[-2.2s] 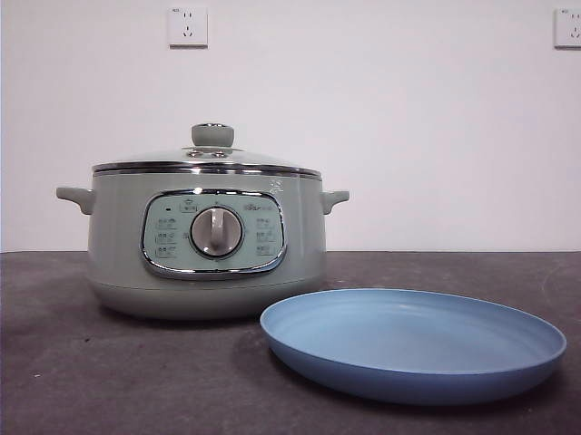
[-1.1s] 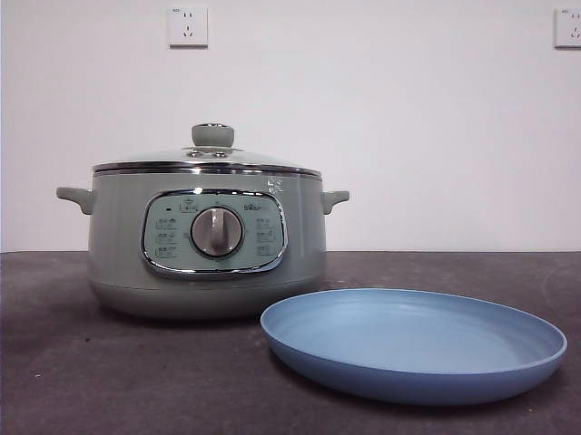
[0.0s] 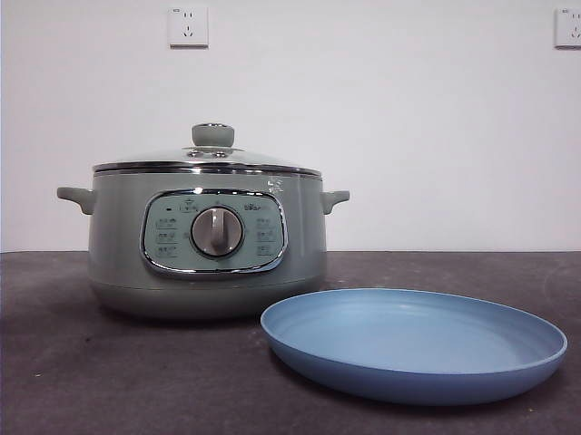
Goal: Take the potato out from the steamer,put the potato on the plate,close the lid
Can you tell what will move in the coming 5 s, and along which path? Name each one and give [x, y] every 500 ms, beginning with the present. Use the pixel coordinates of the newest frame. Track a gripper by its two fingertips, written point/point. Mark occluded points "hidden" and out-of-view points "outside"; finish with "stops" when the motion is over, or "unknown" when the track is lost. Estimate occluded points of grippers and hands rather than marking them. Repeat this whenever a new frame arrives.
glass lid with knob: [208, 157] [208, 157] [208, 157] [208, 157] [209, 157] [184, 82] hidden hidden hidden hidden hidden
left gripper: outside [77, 4]/[129, 1] [172, 78]/[226, 51] [192, 136]/[247, 125] [198, 147]/[239, 143] [175, 66]/[210, 61] outside outside outside outside outside
right gripper: outside outside outside [499, 0]/[544, 4] [499, 0]/[544, 4] [466, 0]/[514, 13] [347, 1]/[405, 48] [214, 40]/[285, 98] [174, 156]/[249, 170] [178, 205]/[254, 208] [180, 214]/[256, 214]

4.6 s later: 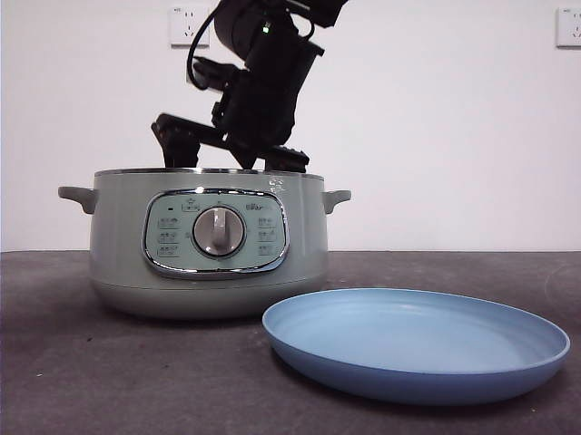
glass lid with knob: hidden hidden hidden hidden hidden hidden hidden hidden hidden [95, 2] [151, 45]
orange-brown potato: hidden hidden hidden [231, 115] [278, 42] [349, 39] [401, 192] [423, 295] [434, 312] stops
right gripper: [179, 210]/[255, 212] [180, 214]/[256, 214] [189, 217]/[248, 215] [198, 147]/[253, 150] [244, 36]/[306, 38] [308, 30]/[387, 29] [356, 187]/[435, 177] [377, 290]/[449, 280] [388, 305]/[458, 296] [372, 250]/[456, 255] [381, 108]/[466, 138]

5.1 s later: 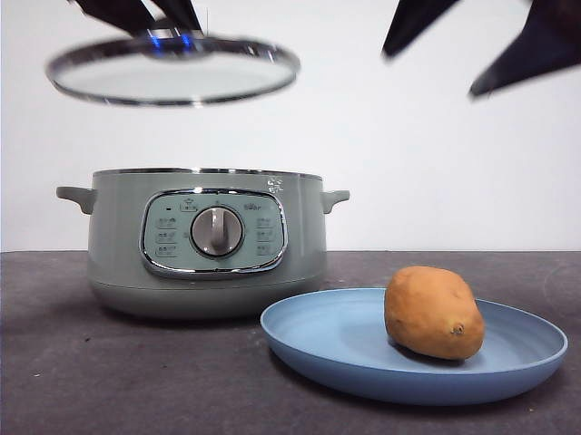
glass lid with knob: [173, 63] [203, 139] [206, 150] stops
left gripper: [154, 42]/[199, 35] [191, 121]/[227, 116] [196, 137]/[231, 135] [197, 143]/[232, 142] [193, 143]/[235, 142] [154, 50]/[207, 31] outside outside outside outside outside
right gripper: [387, 57]/[471, 94] outside outside outside outside outside [468, 0]/[519, 8] outside outside outside outside

